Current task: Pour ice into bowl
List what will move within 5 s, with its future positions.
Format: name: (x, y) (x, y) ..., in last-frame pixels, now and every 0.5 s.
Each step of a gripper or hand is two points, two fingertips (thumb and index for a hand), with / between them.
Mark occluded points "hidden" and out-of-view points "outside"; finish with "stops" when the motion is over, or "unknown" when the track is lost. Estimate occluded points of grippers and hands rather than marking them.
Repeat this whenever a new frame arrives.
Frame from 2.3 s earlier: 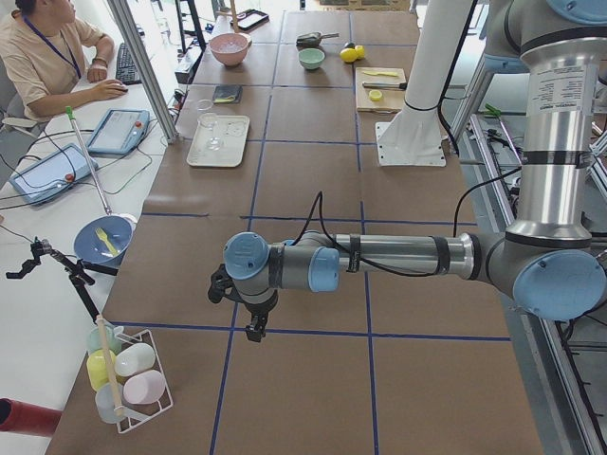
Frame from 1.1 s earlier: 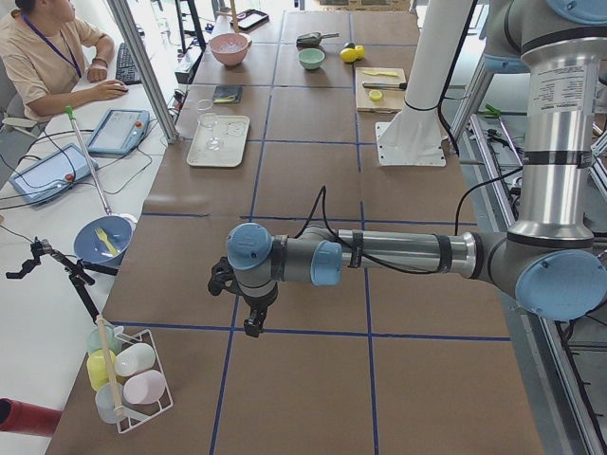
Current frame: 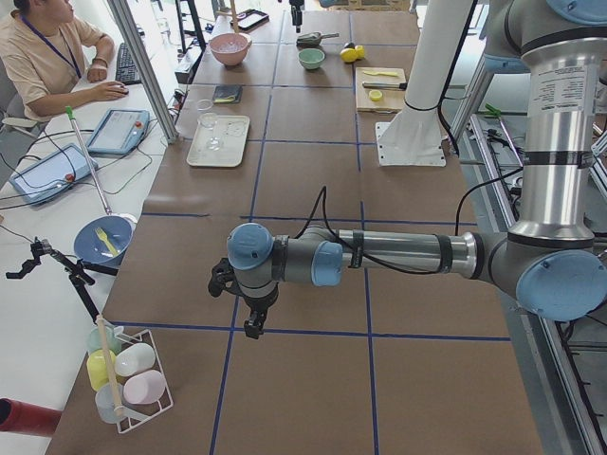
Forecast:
green bowl: (311, 59) (311, 59) (307, 62) (293, 74) (286, 91) (289, 118) (292, 146) (295, 167) stops
robot's left gripper: (260, 331)/(272, 299) (259, 331)/(272, 299) (259, 331)/(272, 299) (259, 330)/(272, 298) (259, 330)/(272, 298) (258, 329)/(271, 297) (258, 329)/(271, 297) (258, 329)/(271, 297) (247, 322)/(263, 292) (239, 317)/(258, 288) (228, 308)/(250, 281)
robot's right gripper: (299, 36)/(295, 29) (303, 54)/(299, 48) (304, 57)/(303, 55) (293, 60)/(293, 59) (281, 93)/(281, 92) (288, 135)/(289, 135) (295, 155)/(295, 154) (294, 155)/(295, 146) (282, 102)/(283, 90) (272, 49)/(268, 39) (288, 20)/(280, 13)

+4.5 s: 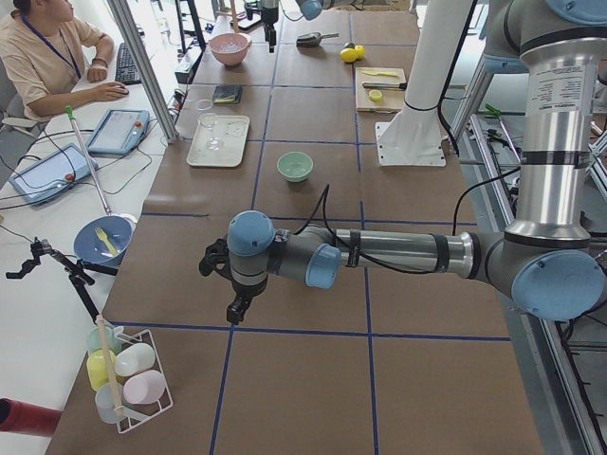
robot's left gripper: (239, 317)/(258, 288) (228, 308)/(250, 281) (211, 287)/(237, 264) (232, 259)/(252, 236) (281, 254)/(293, 230) (301, 259)/(309, 235) (306, 275)/(310, 251) (295, 268)/(299, 245) (291, 266)/(295, 243) (288, 266)/(291, 243) (284, 267)/(287, 244)
robot's right gripper: (272, 49)/(268, 38) (288, 20)/(280, 13) (308, 11)/(303, 4) stops

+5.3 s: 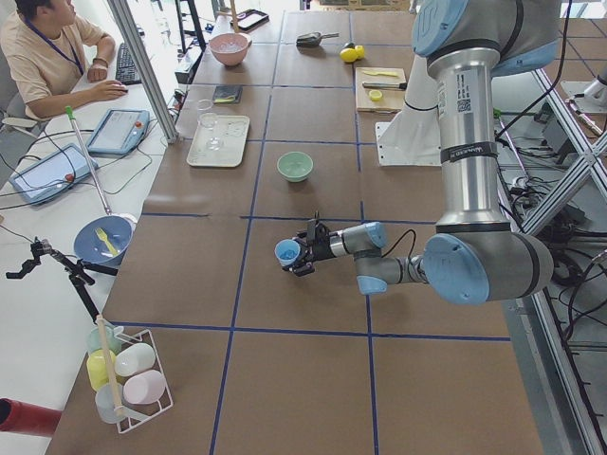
light blue cup: (287, 254) (287, 254) (286, 253) (283, 248) (272, 219) (263, 197) (257, 197) (252, 196) (255, 193) (270, 183) (280, 177)
robot's left gripper: (283, 268)/(286, 245) (283, 270)/(286, 248) (281, 269)/(283, 253) (279, 265)/(283, 249) (269, 235)/(279, 222) (256, 209)/(269, 196) (253, 208)/(266, 197) (243, 210)/(256, 198) (246, 204)/(256, 197) (262, 185)/(272, 185) (274, 172)/(282, 179)

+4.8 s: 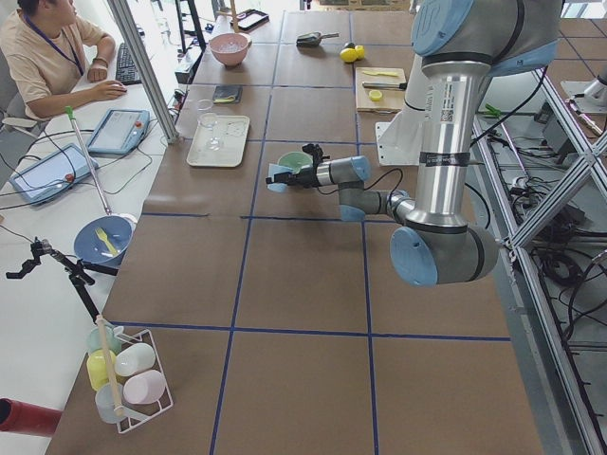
light blue cup: (279, 178) (281, 175) (283, 172) (285, 169) (285, 168) (285, 167) (284, 164) (284, 162) (284, 163) (288, 162) (292, 160)
robot's left gripper: (269, 177)/(278, 181) (276, 170)/(284, 180) (276, 163)/(283, 177) (277, 161)/(282, 177) (277, 161)/(282, 177) (277, 160)/(281, 177) (276, 161)/(281, 178) (276, 152)/(280, 169) (275, 152)/(280, 167) (279, 161)/(288, 167) (282, 168)/(293, 164)

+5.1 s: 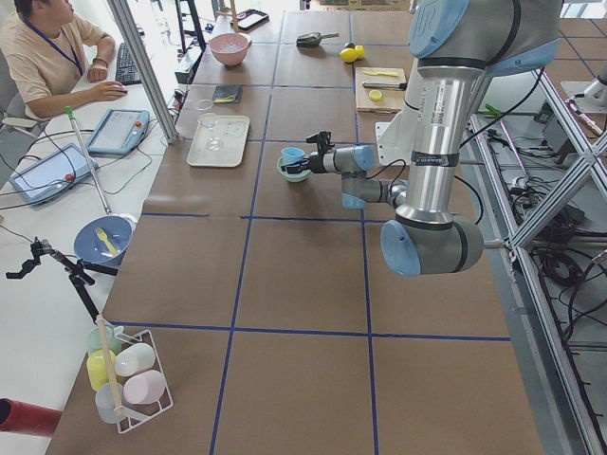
light blue cup: (293, 160) (284, 183) (275, 206) (266, 229) (266, 240) (265, 247) (265, 253) (265, 257) (267, 256) (270, 258) (274, 260)
hand on the left: (89, 78)/(95, 81) (89, 78)/(95, 81) (89, 78)/(95, 81) (89, 78)/(95, 81) (89, 78)/(95, 81) (89, 78)/(95, 81) (89, 78)/(95, 81) (89, 78)/(95, 81) (89, 77)/(94, 80) (85, 75)/(88, 79) (81, 73)/(82, 77)
robot's left gripper: (282, 170)/(292, 164) (276, 192)/(283, 179) (264, 221)/(270, 205) (260, 243)/(265, 227) (261, 257)/(266, 241) (260, 268)/(265, 251) (258, 274)/(262, 257) (260, 271)/(263, 254) (262, 270)/(265, 253) (264, 274)/(269, 250) (266, 270)/(273, 247)

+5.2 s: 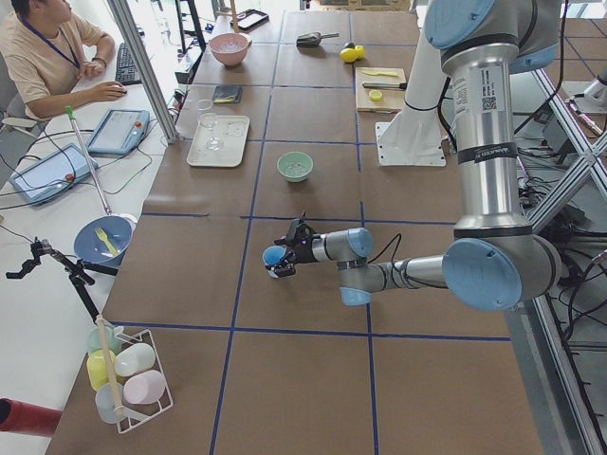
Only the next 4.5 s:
robot's left gripper: (267, 267)/(275, 244) (253, 261)/(265, 239) (241, 259)/(256, 237) (230, 266)/(249, 245) (233, 296)/(254, 273) (270, 332)/(287, 302) (288, 341)/(294, 306) (277, 328)/(283, 292) (270, 324)/(278, 288) (268, 322)/(278, 286)
robot's right gripper: (309, 9)/(305, 2) (309, 9)/(305, 2) (309, 9)/(305, 2) (307, 7)/outside (307, 7)/outside (307, 7)/outside (306, 7)/outside (303, 14)/(300, 7) (295, 39)/(292, 34) (291, 88)/(290, 81)

